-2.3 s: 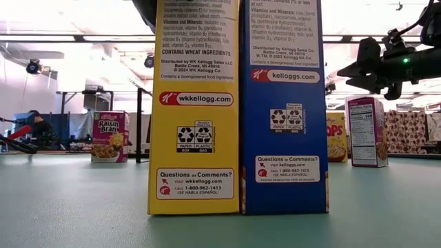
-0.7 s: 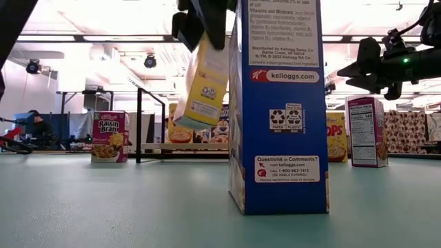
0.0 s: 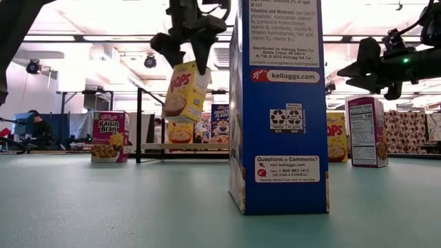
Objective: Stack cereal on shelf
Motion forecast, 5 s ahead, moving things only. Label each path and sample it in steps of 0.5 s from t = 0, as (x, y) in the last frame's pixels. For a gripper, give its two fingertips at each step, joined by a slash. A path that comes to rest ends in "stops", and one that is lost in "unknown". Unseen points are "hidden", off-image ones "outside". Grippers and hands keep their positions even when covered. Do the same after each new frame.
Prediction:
yellow Corn Pops cereal box: (187, 92) (183, 105) (179, 118) stops
robot's left gripper: (182, 80)/(201, 74) (172, 92)/(194, 90) (170, 105)/(192, 103) (169, 106)/(190, 105) (169, 110)/(190, 108) (169, 111)/(190, 109) (168, 111)/(190, 109) (165, 112)/(193, 110) (163, 112)/(192, 110) (160, 110)/(190, 108) (180, 104)/(208, 91)

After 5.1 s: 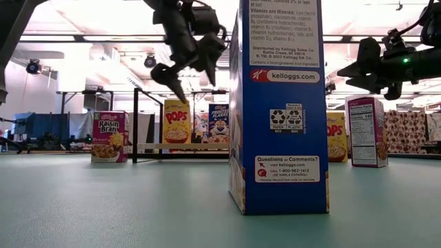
blue Frosted Flakes cereal box: hidden hidden hidden hidden hidden hidden hidden hidden (0, 100) (58, 102) (130, 105)
robot's left gripper: (187, 102)/(214, 86) (202, 91)/(221, 67) (207, 70)/(219, 36) (149, 65)/(166, 37) (27, 61)/(61, 57) outside outside outside outside (36, 65)/(50, 53) (126, 78)/(143, 70)

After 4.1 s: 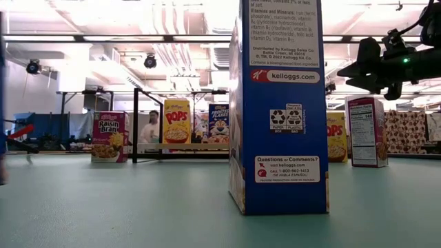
blue Frosted Flakes cereal box: (0, 100) (72, 103) (145, 106) (176, 108) (199, 108) (213, 108) (216, 104) (215, 104) (214, 106) (213, 109) (213, 115)
robot's left gripper: outside (58, 66)/(74, 54) (138, 82)/(156, 75) (164, 94)/(183, 86) (184, 96)/(207, 86) (200, 99)/(222, 89) (206, 90)/(226, 81) (200, 94)/(220, 87) (201, 94)/(222, 87) (201, 94)/(221, 87) (202, 105)/(223, 99)

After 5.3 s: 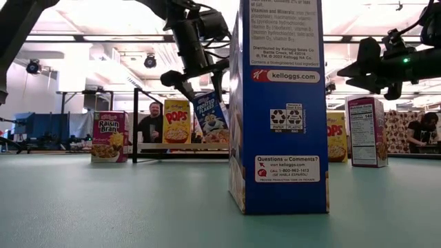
robot's left gripper: (199, 107)/(220, 101) (200, 107)/(220, 101) (203, 111)/(223, 106) (200, 108)/(221, 102) (200, 109)/(222, 103) (203, 110)/(227, 105) (205, 110)/(233, 105) (204, 115)/(233, 112) (205, 112)/(233, 109) (203, 99)/(231, 96) (185, 75)/(215, 70)

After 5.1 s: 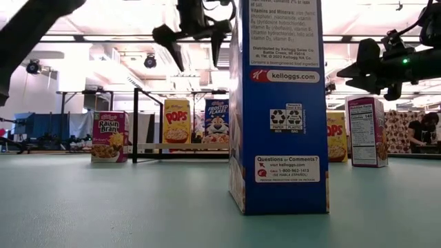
robot's left gripper: (183, 71)/(213, 66) (136, 76)/(171, 68) (146, 97)/(169, 73) (152, 85)/(157, 63) (144, 71)/(140, 50) (134, 48)/(128, 27) (135, 49)/(130, 26) (134, 55)/(138, 34) (117, 50)/(118, 26) (117, 64)/(118, 43) (117, 69)/(120, 51)

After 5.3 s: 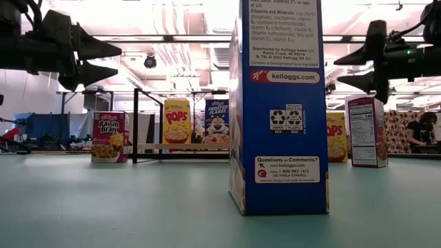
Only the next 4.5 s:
robot's right gripper: (334, 77)/(338, 91) (329, 72)/(332, 86) (340, 91)/(351, 99) (336, 88)/(347, 97) (353, 89)/(367, 95) (348, 87)/(358, 94) (351, 89)/(360, 98) (365, 82)/(357, 92) (369, 84)/(355, 92) (366, 85)/(350, 92)

